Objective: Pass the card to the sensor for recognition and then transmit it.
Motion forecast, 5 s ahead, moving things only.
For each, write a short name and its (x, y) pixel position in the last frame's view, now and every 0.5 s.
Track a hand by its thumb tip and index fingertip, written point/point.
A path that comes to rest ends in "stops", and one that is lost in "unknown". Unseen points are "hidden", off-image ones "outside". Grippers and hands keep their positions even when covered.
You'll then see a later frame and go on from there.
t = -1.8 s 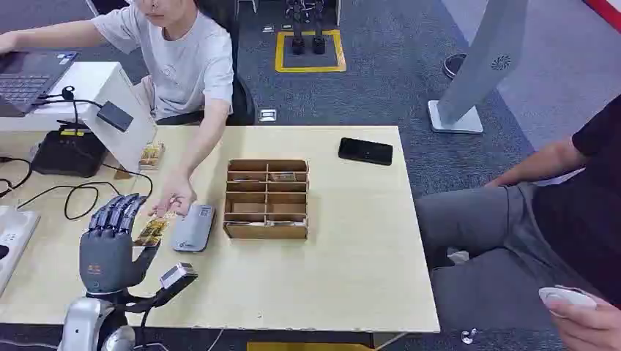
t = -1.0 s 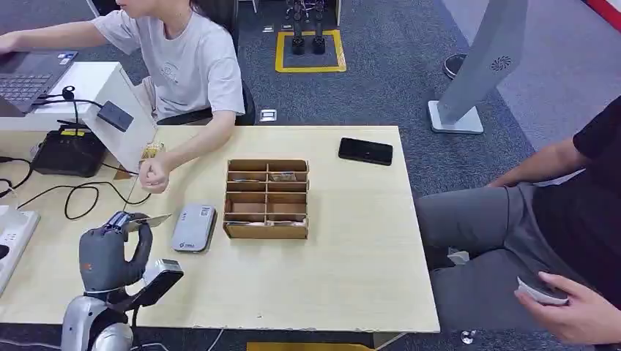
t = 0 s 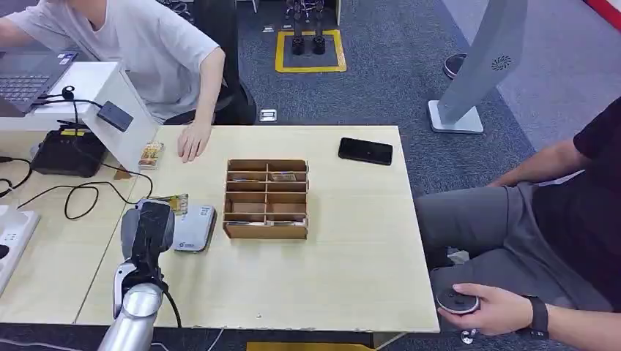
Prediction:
yellow printed card: (168, 205) (167, 207) (181, 214) (183, 215) (177, 219) (175, 220) (176, 220) (159, 199) (115, 149) (136, 137) (133, 138)
white handheld controller: (458, 301) (464, 297) (472, 295) (461, 306) (460, 305) (464, 300) (494, 288) (518, 263) (505, 226) (498, 227) (516, 229)
robot hand: (163, 208)/(158, 200) (163, 211)/(156, 202) (180, 218)/(173, 209) (180, 218)/(173, 210) (170, 221)/(161, 210) (170, 223)/(162, 211) (172, 222)/(165, 210) (156, 201)/(148, 190) (111, 152)/(97, 143) (129, 143)/(123, 133) (134, 145)/(121, 129)
human hand (white shirt) on the right: (180, 154)/(184, 161) (180, 155)/(184, 161) (180, 155)/(184, 161) (180, 155)/(184, 161) (180, 155)/(185, 161) (181, 154)/(185, 160) (181, 154)/(185, 160) (179, 149)/(184, 158) (173, 137)/(181, 152) (147, 132)/(148, 142) (147, 133)/(142, 142)
human hand (with wristwatch) on the right: (453, 287)/(438, 308) (460, 285)/(442, 304) (469, 284)/(447, 301) (456, 295)/(441, 313) (454, 293)/(440, 312) (460, 285)/(443, 306) (495, 271)/(470, 292) (520, 245)/(491, 264) (499, 209)/(482, 224) (502, 216)/(478, 225) (529, 221)/(492, 225)

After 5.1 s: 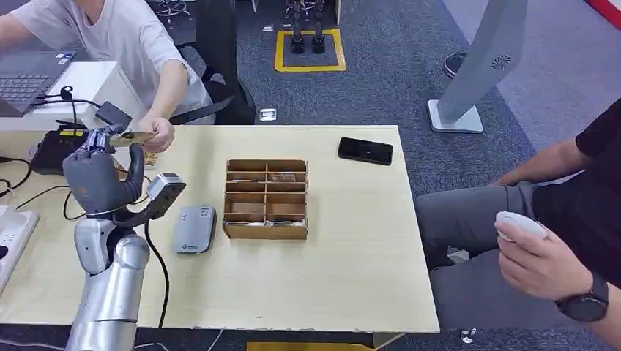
yellow printed card: (132, 139) (142, 139) (149, 143) (150, 151) stops
white handheld controller: (521, 229) (570, 221) (579, 218) (537, 226) (516, 237) (505, 248) (499, 249) (488, 250) (483, 244) (478, 236) (477, 232)
robot hand: (135, 145)/(119, 128) (177, 178)/(147, 134) (223, 233)/(207, 178) (255, 290)/(278, 244) (250, 283)/(271, 237) (242, 270)/(254, 219) (236, 265)/(241, 214) (233, 255)/(230, 202) (232, 251)/(225, 197) (235, 249)/(228, 195) (238, 245)/(231, 191)
human hand (white shirt) on the right: (147, 133)/(143, 143) (147, 129)/(150, 136) (147, 130)/(155, 135) (142, 127)/(147, 130) (88, 72)/(84, 69) (18, 87)/(14, 83) (8, 96)/(0, 92) stops
human hand (with wristwatch) on the right: (536, 222)/(496, 225) (578, 213)/(544, 215) (585, 211)/(555, 212) (546, 222)/(514, 223) (529, 233)/(493, 234) (516, 243)/(481, 247) (507, 242)/(475, 248) (495, 243)/(465, 249) (490, 237)/(460, 243) (486, 229)/(457, 234) (484, 226)/(455, 230)

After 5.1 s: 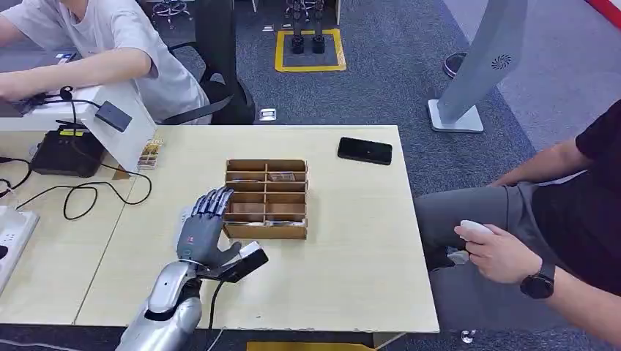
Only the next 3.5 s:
pale printed card: (244, 224) (244, 225) (243, 226) (242, 227) (243, 214) (166, 105) (131, 111) (111, 114)
brown divided organizer box: (266, 199) (265, 200) (264, 202) (263, 204) (263, 207) (267, 223) stops
white handheld controller: (476, 231) (496, 218) (516, 205) (536, 192) hidden (519, 237) (512, 243) (508, 247)
robot hand: (239, 244)/(232, 190) (237, 238)/(233, 199) (235, 232)/(234, 208) (234, 226)/(236, 217) (239, 210)/(242, 202) (151, 100)/(155, 90) (125, 111)/(129, 101) (109, 118)/(113, 108)
human hand (white shirt) on the left: outside outside outside (120, 64)/(103, 54) (139, 93)/(131, 93) outside outside (137, 95)/(130, 93)
human hand (white shirt) on the right: (9, 100)/(0, 96) (50, 88)/(42, 87) (92, 76)/(84, 77) (133, 64)/(126, 68) (236, 176)/(246, 180) (240, 188)/(250, 192) (166, 141)/(167, 148) (122, 113)/(116, 121)
human hand (with wristwatch) on the right: (484, 225)/(455, 229) (507, 214)/(474, 216) (530, 203)/(493, 204) (553, 192)/(512, 191) outside (540, 231)/(493, 241) (530, 233)/(487, 242) (524, 235)/(483, 242)

